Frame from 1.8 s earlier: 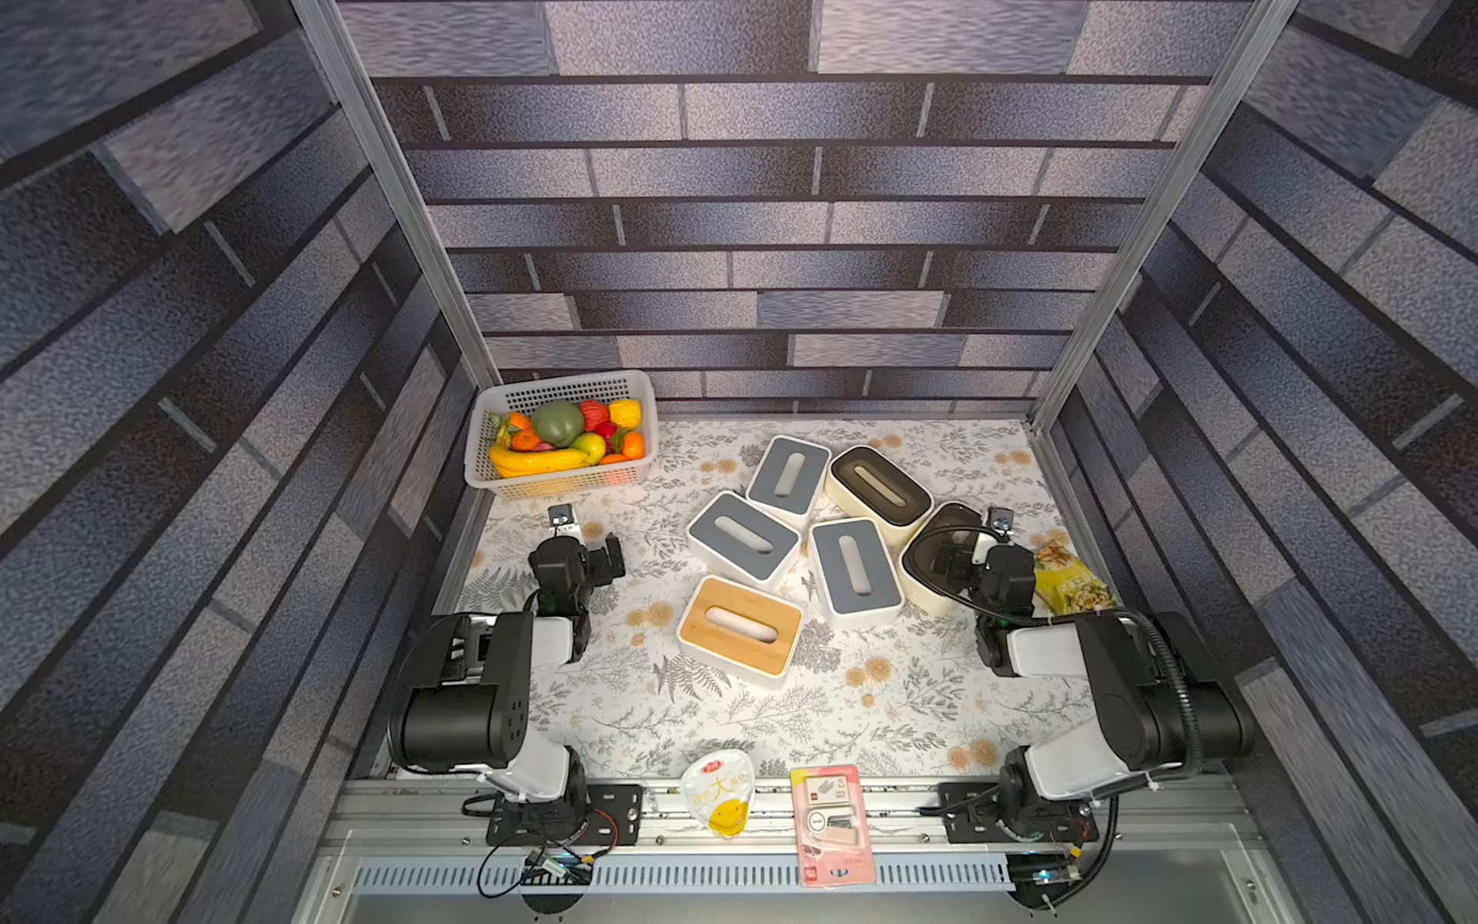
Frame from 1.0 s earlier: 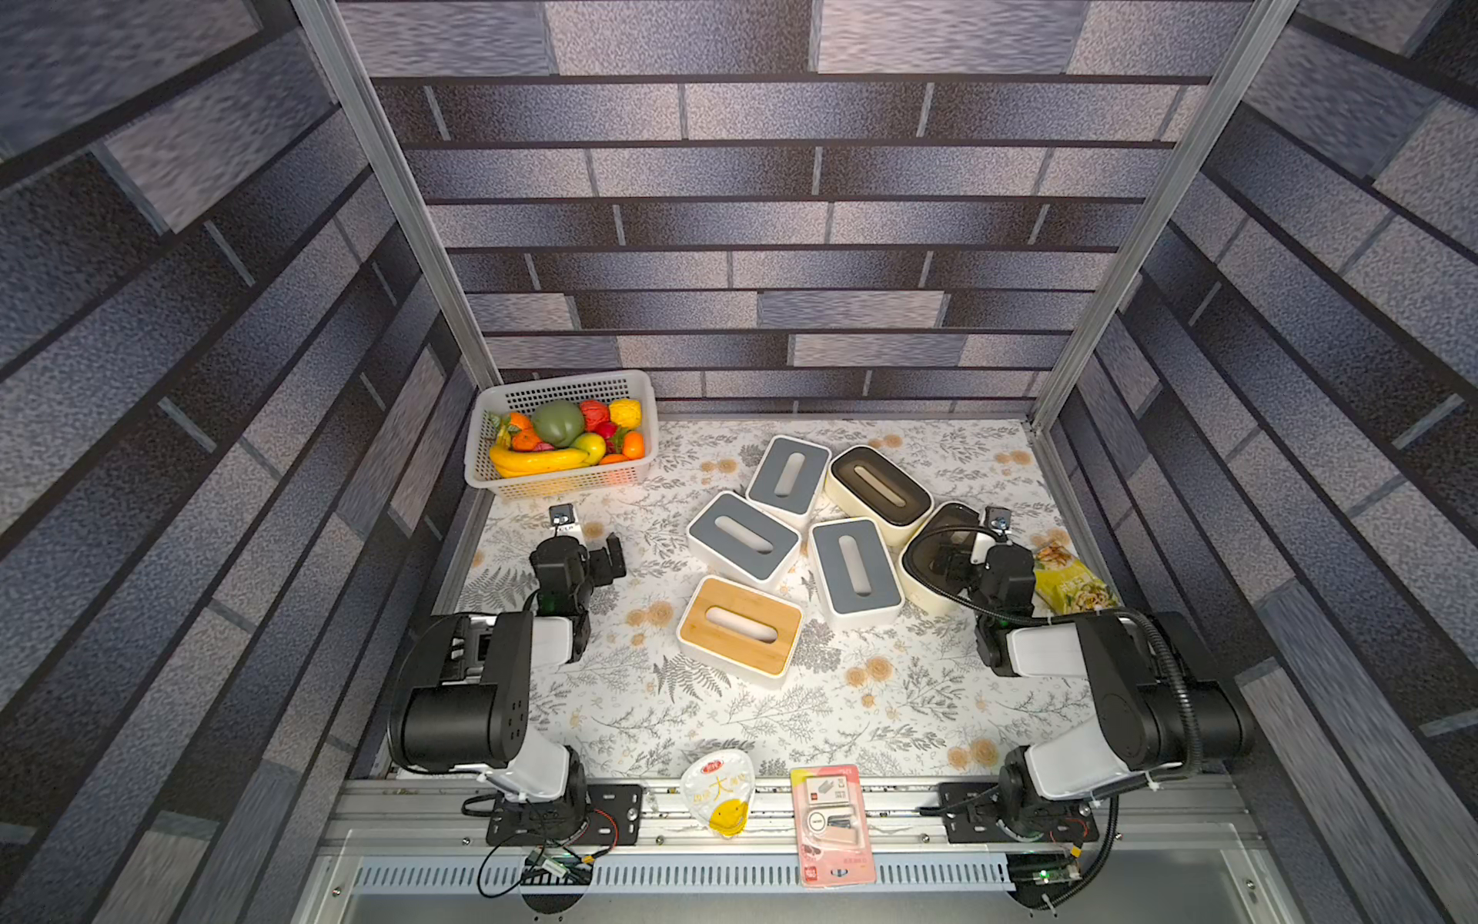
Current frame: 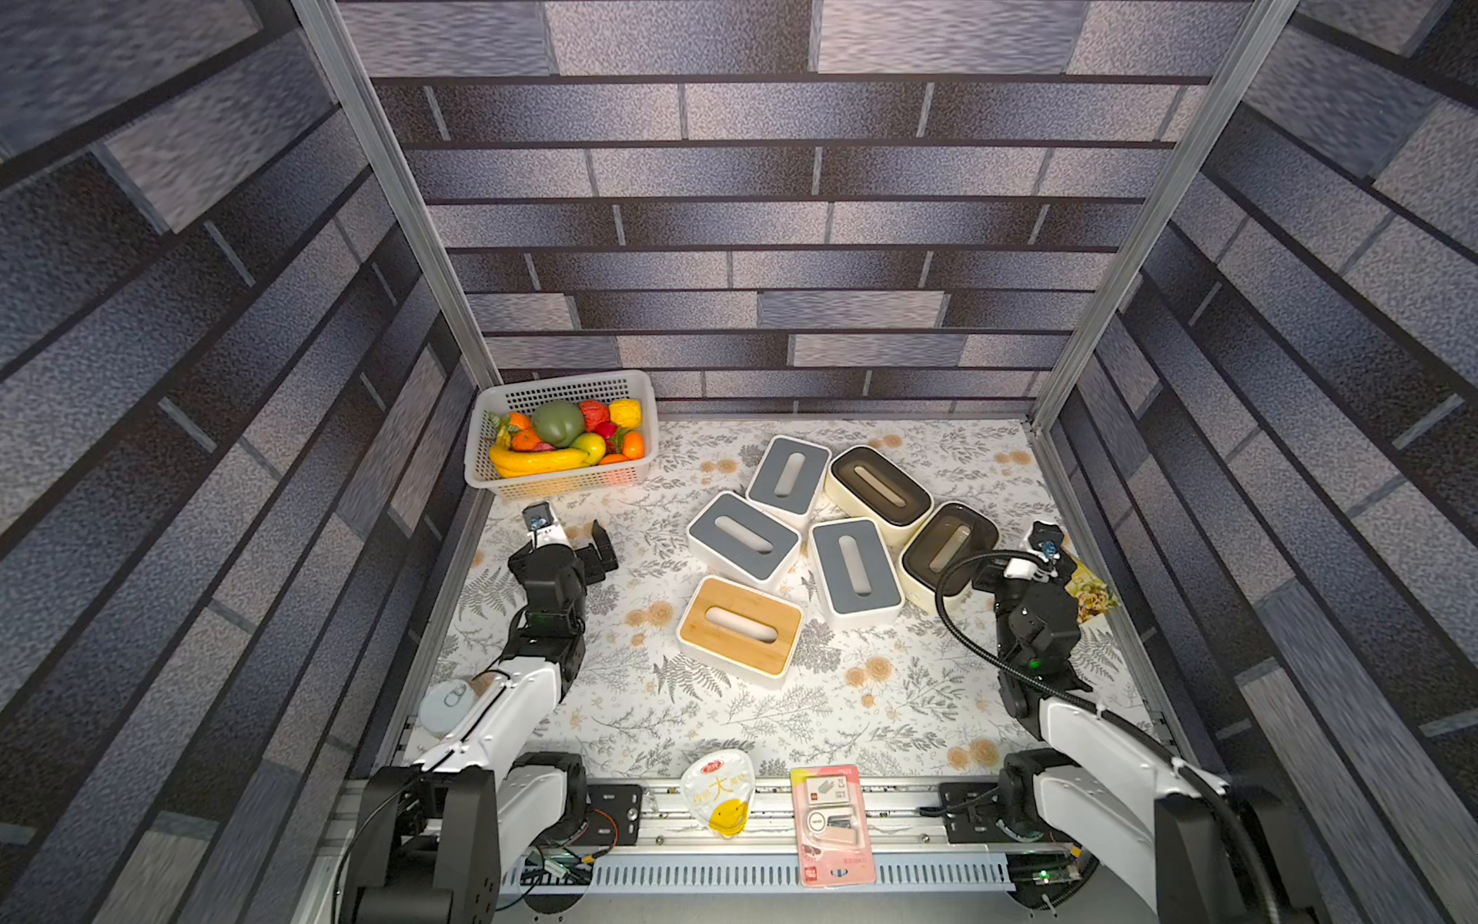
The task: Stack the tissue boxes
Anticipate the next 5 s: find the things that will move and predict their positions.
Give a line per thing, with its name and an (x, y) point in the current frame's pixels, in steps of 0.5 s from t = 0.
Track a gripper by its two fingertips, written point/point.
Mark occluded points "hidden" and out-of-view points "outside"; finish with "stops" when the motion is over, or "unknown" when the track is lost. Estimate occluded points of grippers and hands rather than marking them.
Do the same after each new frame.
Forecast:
white tissue box with bamboo lid: (741, 631) (741, 631) (741, 631) (741, 631) (741, 631) (741, 631) (741, 631) (741, 631) (741, 631) (745, 622) (783, 634)
robot's left gripper: (537, 540)/(596, 523) (618, 567)/(675, 558) (642, 611)/(682, 581) (633, 647)/(668, 606) (638, 652)/(667, 610) (635, 659)/(665, 619) (635, 662)/(665, 622) (634, 663)/(665, 623) (634, 667)/(665, 626) (625, 655)/(658, 616) (634, 651)/(662, 612)
robot's right gripper: (979, 521)/(1044, 534) (884, 528)/(940, 515) (841, 566)/(884, 539) (777, 606)/(804, 568) (736, 647)/(750, 608) (728, 659)/(739, 622) (731, 666)/(741, 632) (730, 665)/(739, 635) (730, 667)/(739, 637) (733, 665)/(742, 637) (787, 691)/(788, 656)

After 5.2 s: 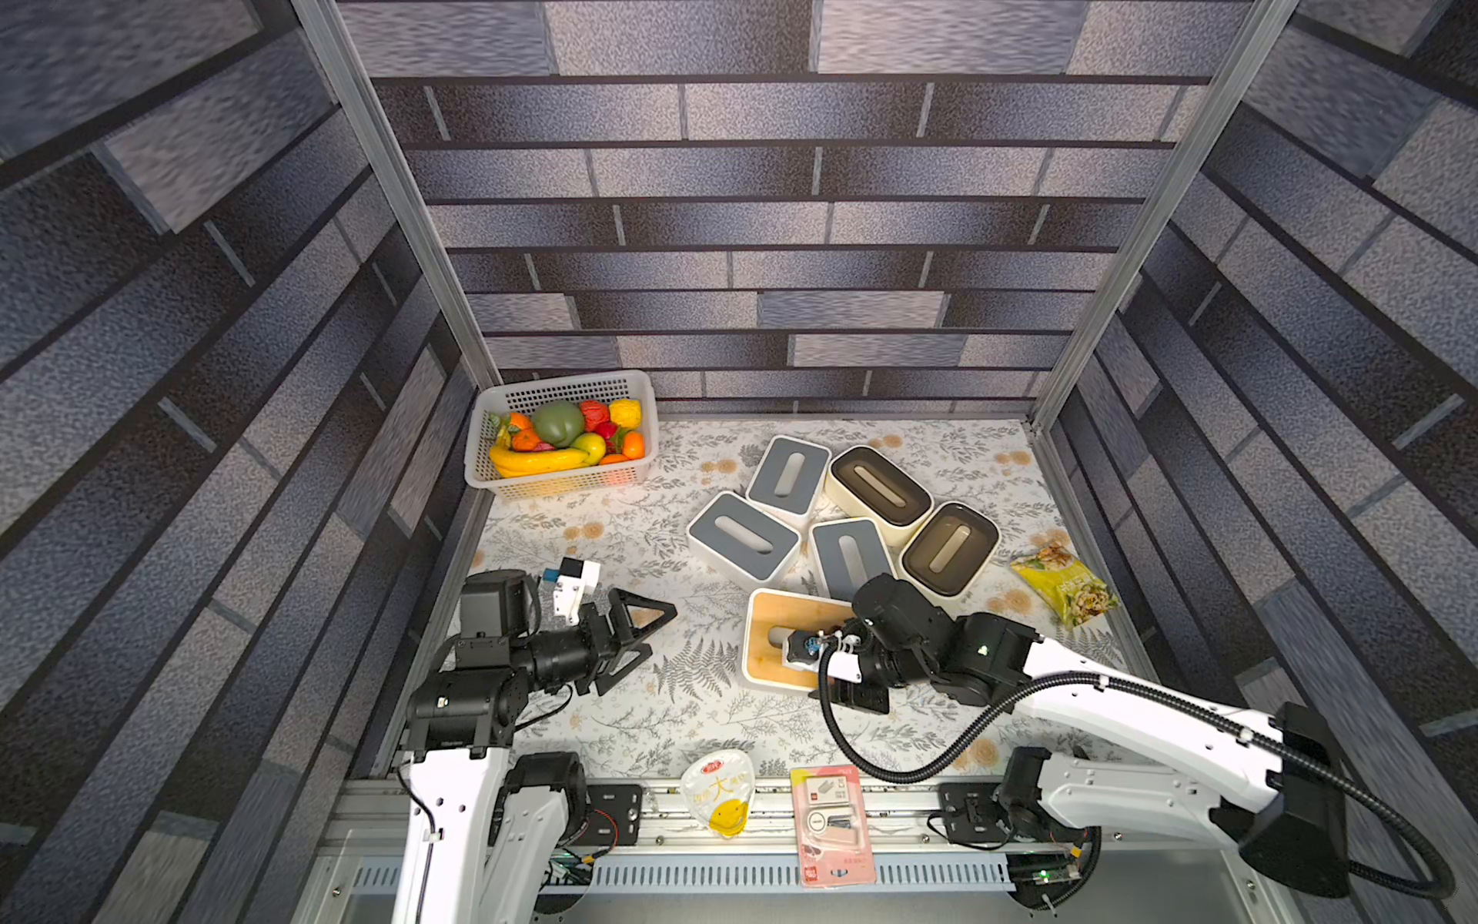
white tissue box with bamboo lid: (808, 644) (838, 644) (833, 663) (827, 666) (819, 671) (812, 676) (810, 681) (808, 686) stops
robot's left gripper: (652, 648)/(676, 611) (690, 651)/(722, 620) (688, 680)/(721, 648) (676, 693)/(708, 660) (673, 700)/(704, 667) (673, 706)/(707, 674) stops
robot's right gripper: (811, 695)/(811, 659) (840, 694)/(841, 658) (841, 715)/(839, 679) (835, 716)/(832, 679) (824, 721)/(821, 685) (820, 726)/(816, 690) (816, 736)/(813, 701) stops

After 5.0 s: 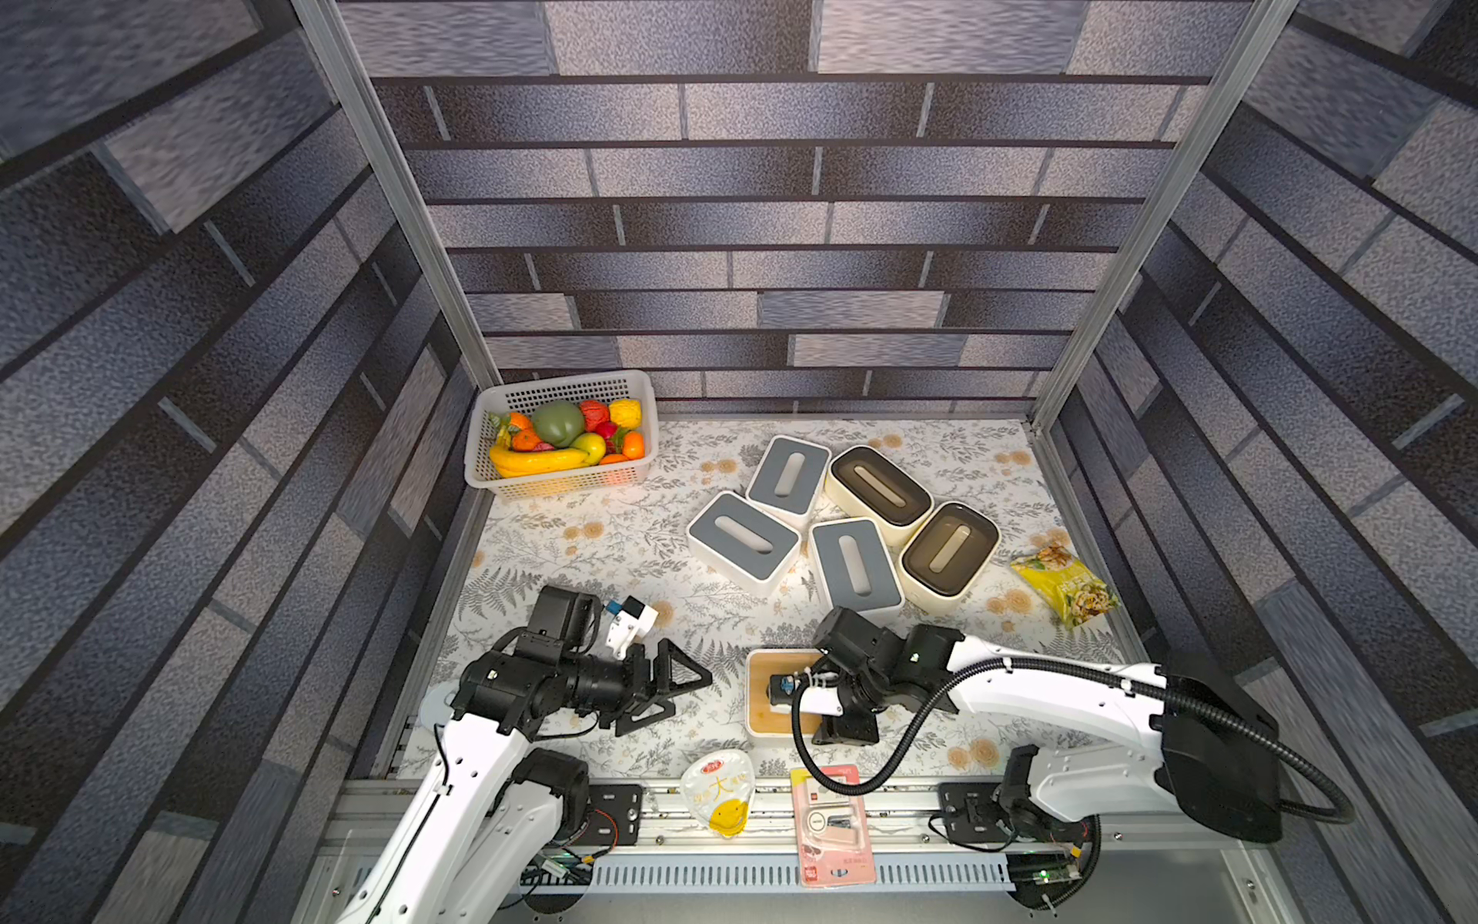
robot's left gripper: (675, 709)/(711, 679) (675, 708)/(711, 679) (675, 708)/(711, 679) (675, 708)/(711, 679) (675, 709)/(711, 679) (675, 709)/(711, 679) (675, 709)/(711, 680) (676, 709)/(711, 681) (677, 696)/(712, 671) (672, 659)/(709, 641) (670, 594)/(709, 575)
robot's right gripper: (815, 742)/(811, 708) (814, 744)/(810, 710) (813, 745)/(809, 711) (813, 748)/(808, 710) (814, 753)/(808, 705) (814, 753)/(809, 704) (815, 751)/(809, 701) (813, 749)/(808, 697) (807, 735)/(809, 677) (832, 673)/(872, 620) (814, 595)/(867, 569)

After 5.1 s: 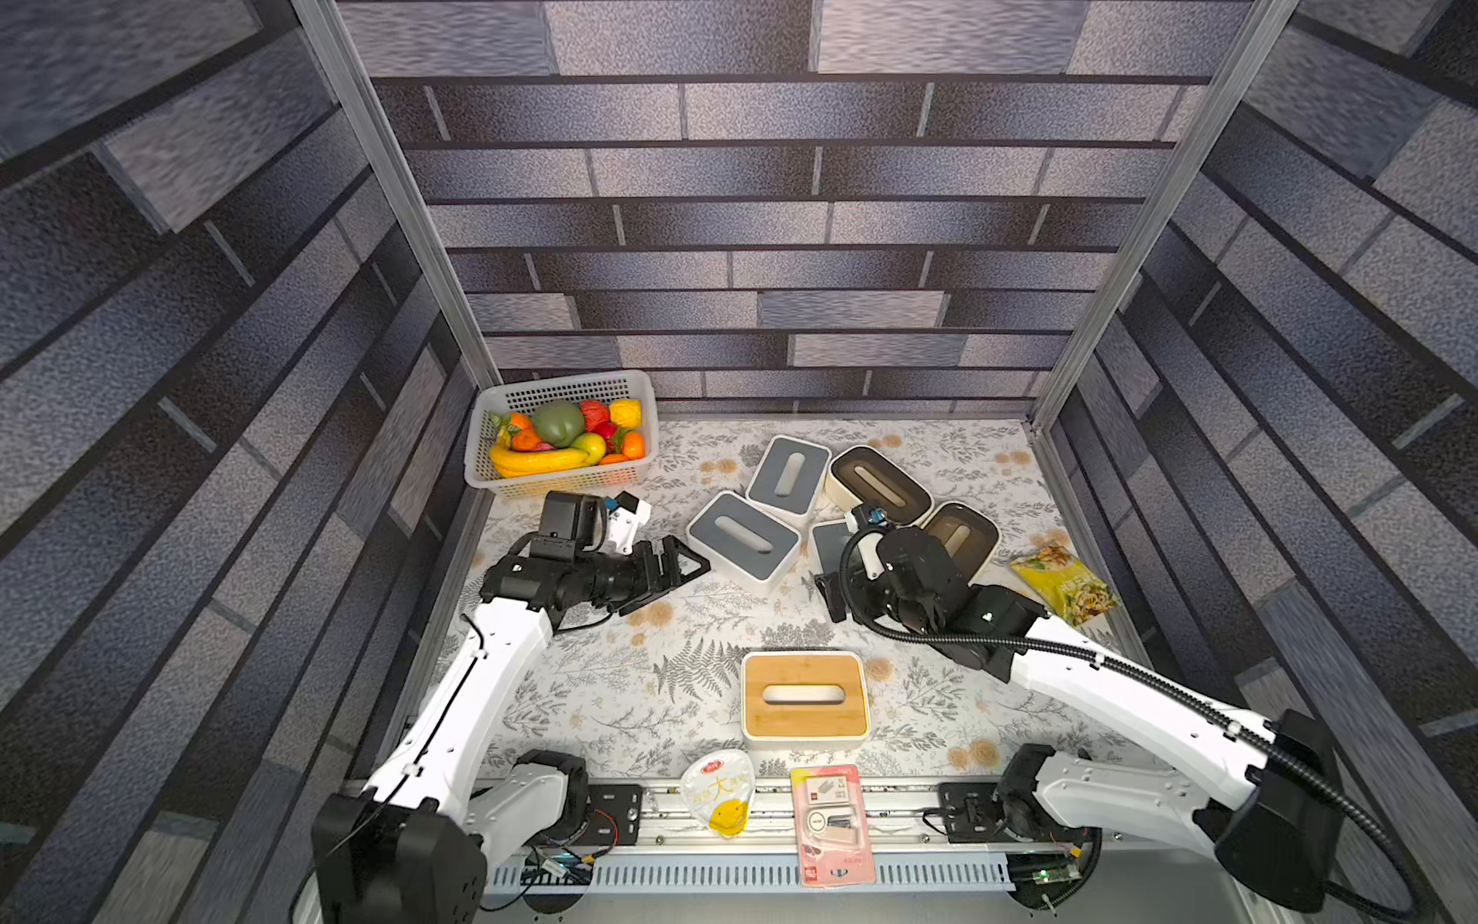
robot's left gripper: (668, 587)/(707, 565) (676, 566)/(719, 547) (665, 571)/(711, 557) (660, 578)/(708, 563) (659, 578)/(707, 564) (660, 580)/(709, 566) (663, 581)/(711, 566) (671, 581)/(717, 567) (688, 583)/(732, 573) (687, 620)/(728, 608) (689, 641)/(725, 624)
robot's right gripper: (818, 577)/(872, 556) (831, 568)/(871, 557) (823, 579)/(858, 570) (820, 583)/(850, 575) (823, 584)/(848, 577) (822, 576)/(847, 570) (836, 579)/(862, 572) (843, 592)/(868, 581) (848, 594)/(872, 579) (845, 603)/(864, 582) (847, 639)/(859, 612)

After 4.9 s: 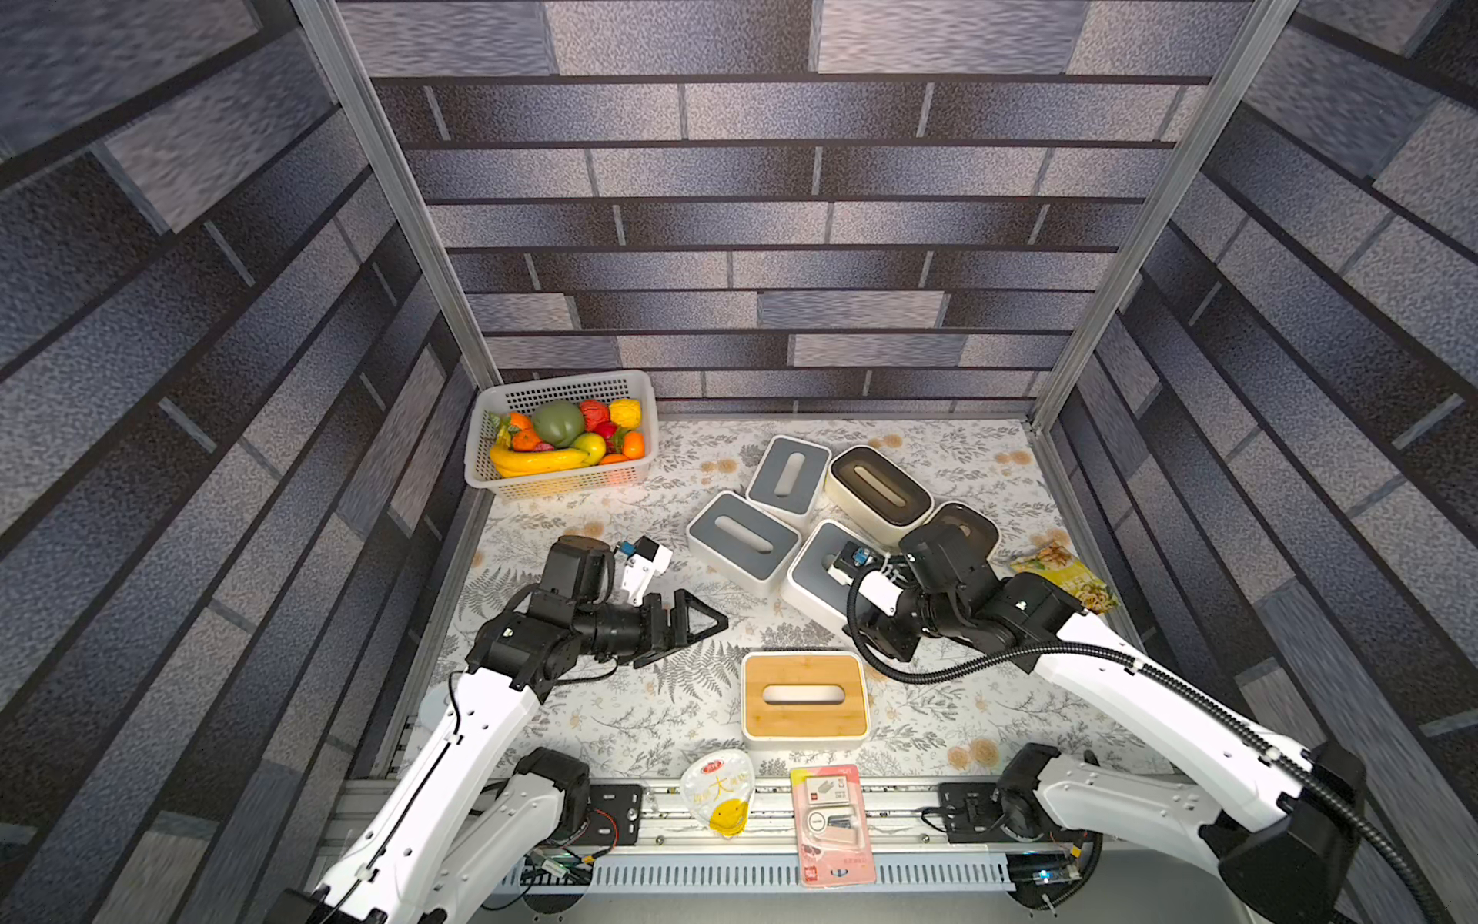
white tissue box with grey lid: (847, 584) (837, 610) (831, 630) (827, 641) (821, 655) (818, 660) (814, 666) (811, 671) stops
robot's left gripper: (690, 640)/(726, 623) (688, 648)/(722, 630) (690, 656)/(724, 637) (689, 663)/(723, 644) (690, 669)/(724, 649) (687, 681)/(723, 661) stops
robot's right gripper: (845, 629)/(859, 603) (845, 655)/(853, 626) (842, 676)/(846, 644) (840, 686)/(841, 653) (837, 700)/(836, 666) (836, 708)/(835, 673) (832, 715)/(829, 680) (829, 720)/(826, 685) stops

